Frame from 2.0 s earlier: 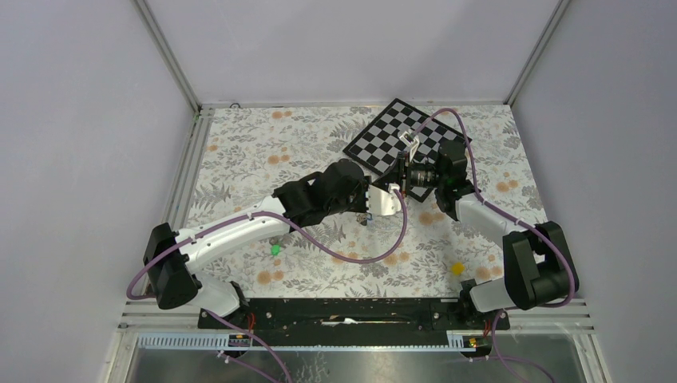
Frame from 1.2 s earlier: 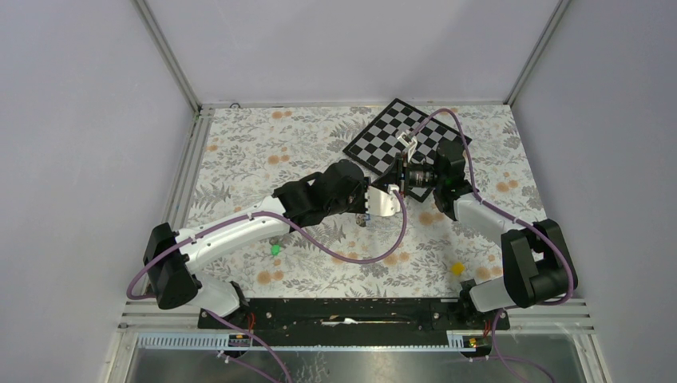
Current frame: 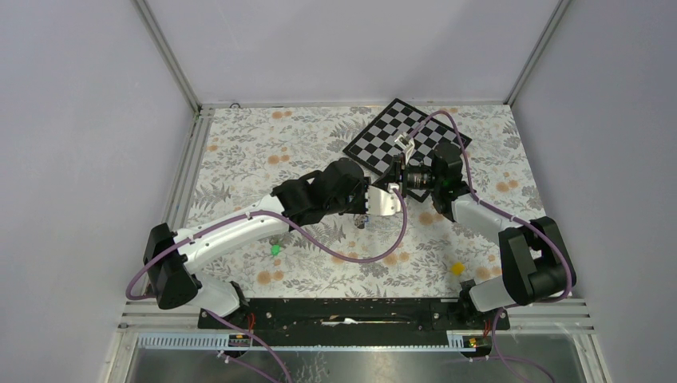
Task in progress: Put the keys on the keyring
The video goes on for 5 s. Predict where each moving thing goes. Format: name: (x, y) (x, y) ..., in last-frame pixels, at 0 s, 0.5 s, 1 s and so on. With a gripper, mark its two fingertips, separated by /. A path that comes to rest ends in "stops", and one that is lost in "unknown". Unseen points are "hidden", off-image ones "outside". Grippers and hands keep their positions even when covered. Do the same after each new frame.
metal keyring with keys and tags: (365, 212) (364, 212) (376, 201) (385, 198) (385, 204) (393, 198) stops
small silver key: hidden hidden hidden (345, 238) (345, 238) hidden (348, 238) (346, 236) (345, 233) (345, 231) (352, 218)
robot's left gripper: (364, 193)/(364, 194) (363, 193)/(363, 194) (347, 181)/(347, 182) (345, 225)/(346, 226) (347, 215)/(354, 223) (339, 226)/(344, 248) (342, 226)/(346, 238) (347, 234)/(347, 234) (344, 230)/(344, 231) (345, 229)/(345, 229) (353, 215)/(353, 215)
robot's right gripper: (364, 192)/(364, 192) (364, 193)/(364, 193) (376, 182)/(376, 182) (393, 176)/(393, 176) stops

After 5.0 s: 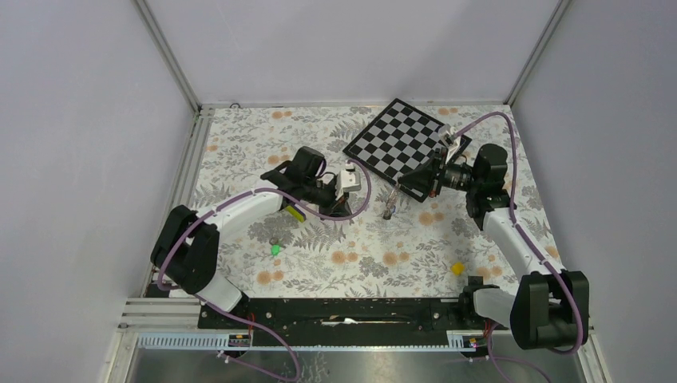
metal keyring with keys and tags: (391, 201) (379, 209) (369, 212) (365, 212) stops
small silver key: (351, 219) (364, 197) (368, 194) (367, 193) (367, 193) (367, 193) (367, 194) hidden hidden hidden hidden
robot's left gripper: (352, 216)/(352, 216) (364, 190)/(364, 191) (367, 192)/(367, 192) (367, 190)/(367, 191) (367, 190)/(367, 190) (366, 192)/(366, 192) stops
robot's right gripper: (398, 179)/(398, 179) (383, 186)/(383, 186) (374, 188)/(374, 188) (371, 188)/(371, 188) (369, 189)/(369, 189) (369, 188)/(369, 188) (368, 190)/(368, 190) stops

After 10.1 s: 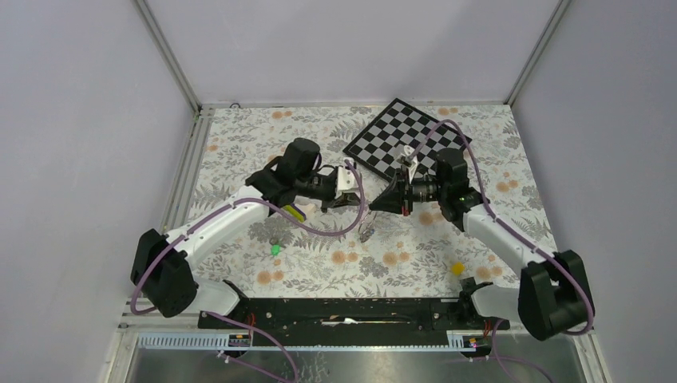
metal keyring with keys and tags: (367, 225) (377, 224) (383, 228) (380, 224) stops
robot's left gripper: (361, 203)/(361, 203) (372, 215)/(372, 215) (374, 199)/(374, 199) (379, 202)/(379, 202) (381, 204)/(381, 204) (381, 204)/(381, 204) (380, 204)/(381, 204) (380, 203)/(380, 203) (381, 203)/(381, 203) (379, 202)/(379, 202) (374, 203)/(374, 203)
robot's right gripper: (369, 206)/(369, 206) (381, 202)/(381, 202) (384, 208)/(384, 208) (383, 209)/(383, 209) (382, 207)/(382, 207) (383, 209)/(383, 209) (382, 208)/(382, 208) stops

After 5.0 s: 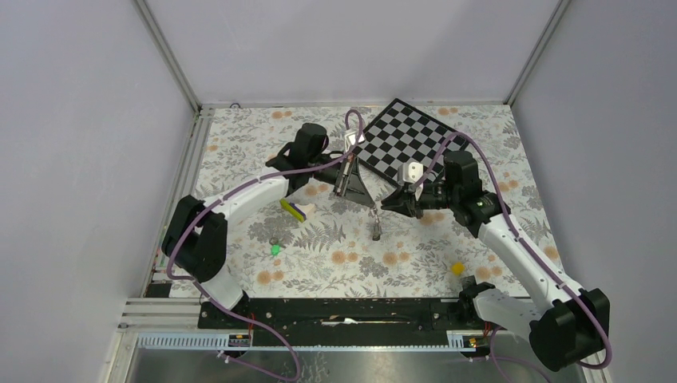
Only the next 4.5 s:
metal keyring with keys and tags: (376, 222) (365, 224) (372, 213) (351, 236) (336, 240) stops
robot's left gripper: (374, 203)/(374, 203) (373, 195)/(373, 195) (366, 203)/(366, 203) (331, 248)/(332, 248) (329, 246)/(331, 248) (319, 229)/(327, 237) (269, 198)/(288, 206) (244, 185)/(267, 188) stops
robot's right gripper: (381, 207)/(381, 203) (385, 209)/(389, 193) (394, 201)/(400, 186) (394, 202)/(401, 187) (394, 204)/(401, 188) (393, 207)/(402, 186) (357, 226)/(360, 207) (313, 229)/(318, 215) (308, 233)/(313, 221) (312, 233)/(315, 225)

